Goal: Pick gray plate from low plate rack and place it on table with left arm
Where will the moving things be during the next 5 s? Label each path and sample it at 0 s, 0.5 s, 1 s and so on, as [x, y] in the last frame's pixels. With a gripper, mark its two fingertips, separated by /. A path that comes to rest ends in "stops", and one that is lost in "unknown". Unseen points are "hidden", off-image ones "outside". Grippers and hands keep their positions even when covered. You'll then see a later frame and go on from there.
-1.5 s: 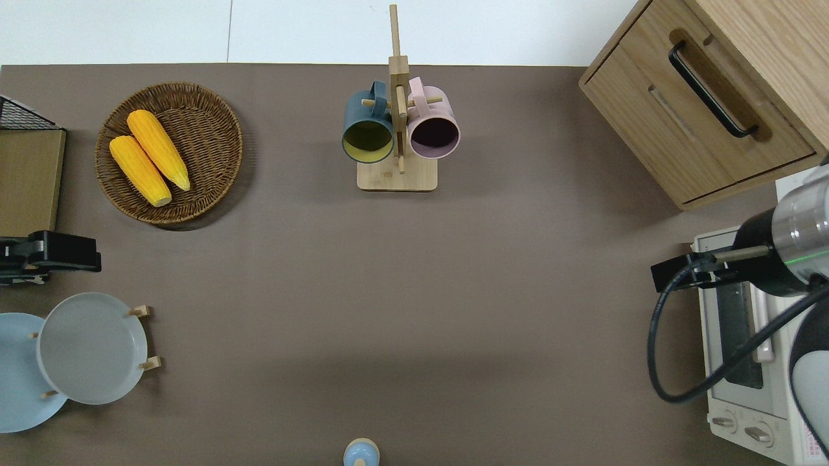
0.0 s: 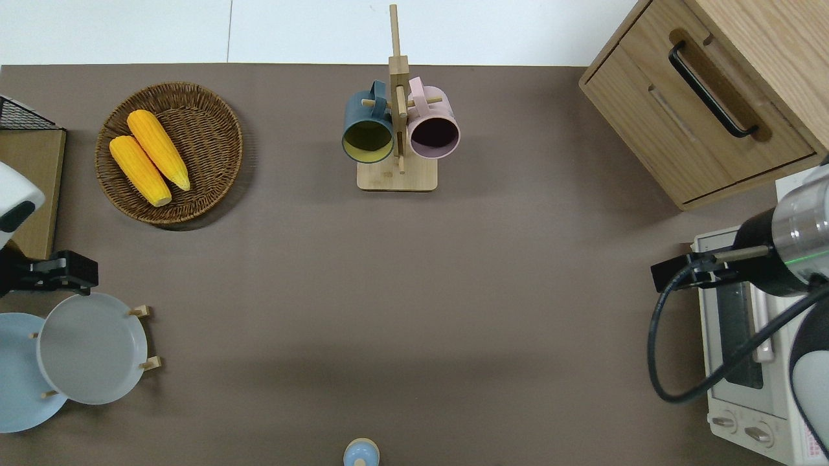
gray plate: [92, 348] [92, 348] [92, 348] [92, 348] [89, 346] [76, 339] [121, 323] [191, 311] [227, 313] stops
robot's left gripper: [85, 290]/outside [75, 318]/outside [73, 344]/outside [64, 350]/[20, 355] [44, 352]/[38, 352] [17, 345]/[10, 346] [69, 336]/[62, 337] [175, 311]/[170, 312] [195, 315]/[171, 321] [192, 293]/[134, 306] [157, 259]/[90, 274]

